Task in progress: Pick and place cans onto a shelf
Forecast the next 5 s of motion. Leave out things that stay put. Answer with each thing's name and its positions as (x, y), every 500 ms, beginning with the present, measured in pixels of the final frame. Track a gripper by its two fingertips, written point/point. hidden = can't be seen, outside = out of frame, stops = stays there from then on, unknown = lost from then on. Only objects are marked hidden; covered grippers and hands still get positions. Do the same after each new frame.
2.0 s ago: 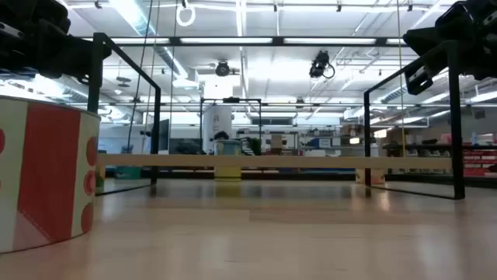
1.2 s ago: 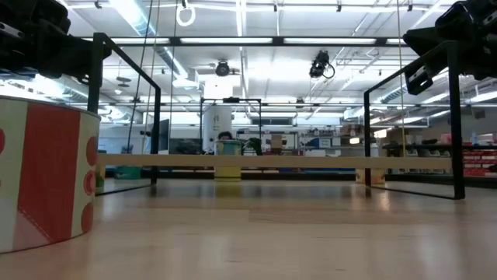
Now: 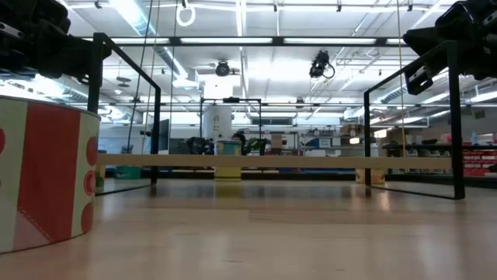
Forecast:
robot's left gripper: (111, 51)/(109, 50) (113, 31)/(111, 29) (115, 31)/(113, 30) (131, 52)/(131, 51) (131, 52)/(131, 50) (131, 53)/(131, 50) (131, 53)/(131, 51) (131, 46)/(130, 43) (131, 51)/(131, 48) (131, 57)/(131, 55) (131, 57)/(131, 55)
robot's right gripper: (404, 37)/(401, 40) (382, 53)/(381, 55) (385, 37)/(384, 40) (372, 38)/(373, 40) (352, 75)/(366, 78) (362, 118)/(396, 120) (368, 143)/(403, 142) (362, 144)/(397, 144) (364, 144)/(400, 145) (365, 144)/(400, 145) (367, 162)/(404, 165)

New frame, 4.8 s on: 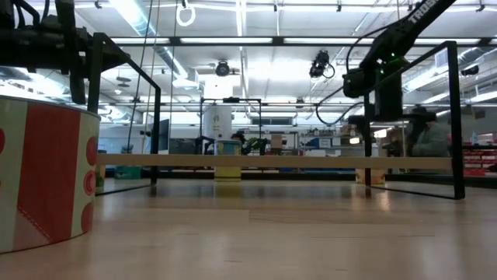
orange meatballs can: (370, 173) (370, 173) (370, 173) (370, 173) (366, 166) (360, 154) (354, 142) (310, 101) (258, 57) (245, 6) (252, 34)
robot's left gripper: (131, 58)/(131, 56) (131, 58)/(131, 55) (131, 58)/(131, 55) (131, 58)/(131, 55) (131, 58)/(131, 55) (131, 59)/(131, 56) (131, 59)/(131, 56) (132, 64)/(132, 62) (126, 49)/(126, 47) (122, 33)/(122, 31) (123, 31)/(123, 29)
robot's right gripper: (372, 155)/(409, 155) (357, 162)/(392, 167) (350, 180)/(385, 183) (354, 180)/(385, 182) (353, 172)/(371, 173) (356, 171)/(369, 172) (346, 153)/(358, 155) (295, 91)/(304, 96) (250, 52)/(259, 62) outside/(247, 15) (235, 29)/(246, 50)

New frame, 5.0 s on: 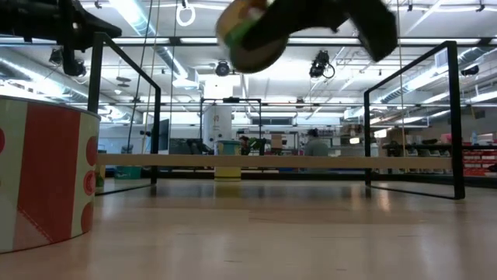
orange meatballs can: (252, 34) (261, 92) (267, 128) (273, 130) (281, 134) (286, 142) (286, 142) (284, 142) (275, 145) (266, 148) (264, 149)
robot's left gripper: (123, 31)/(123, 29) (118, 0)/outside (119, 4)/(118, 1) (121, 7)/(120, 4) outside outside (121, 3)/outside (122, 4)/(121, 1) outside outside (135, 21)/(139, 12)
robot's right gripper: (235, 29)/(246, 50) (252, 109)/(270, 124) (250, 126)/(273, 142) (252, 127)/(288, 149) (277, 100)/(331, 118) (259, 78)/(288, 105) (275, 105)/(274, 108) (274, 131)/(274, 132) (266, 141)/(266, 141) (262, 142)/(262, 142) (243, 50)/(243, 51)

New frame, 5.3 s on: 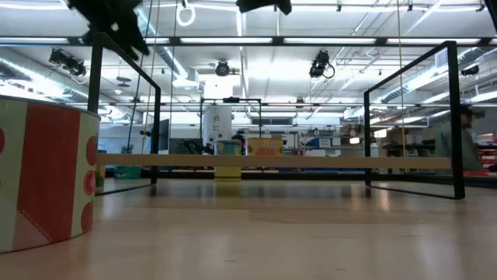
teal tuna can: (127, 171) (127, 171) (127, 171) (127, 171) (148, 148) (173, 120) (198, 94) (219, 79) (239, 75) (251, 120) (256, 135)
robot's left gripper: (142, 63)/(152, 58) (138, 126)/(149, 126) (131, 163)/(142, 165) (136, 165)/(146, 168) (134, 172)/(139, 174) (153, 153)/(153, 154) (213, 81)/(213, 81) (232, 46)/(232, 45) (253, 46)/(253, 45) (260, 119)/(260, 118) (265, 125)/(267, 124)
robot's right gripper: (239, 5)/(242, 10) outside outside outside outside outside outside outside outside outside outside

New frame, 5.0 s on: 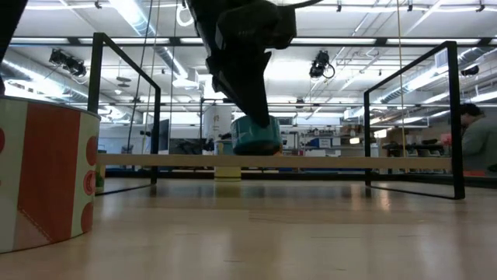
robot's left gripper: (265, 125)/(267, 124) (271, 103)/(277, 97) (273, 124)/(280, 123) (253, 143)/(259, 143) (247, 141)/(252, 141) (277, 83)/(282, 80) (282, 17)/(286, 12) outside outside outside outside

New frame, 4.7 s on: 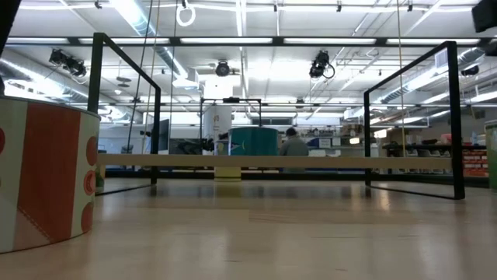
tall green oranges can: (495, 156) (495, 156) (494, 157) hidden hidden hidden hidden (310, 116) (307, 127) (301, 127) (301, 127)
robot's right gripper: outside outside outside outside outside outside (330, 26)/(330, 26) (317, 89)/(317, 89) (314, 100)/(312, 100) (308, 80)/(301, 81) outside/(296, 0)

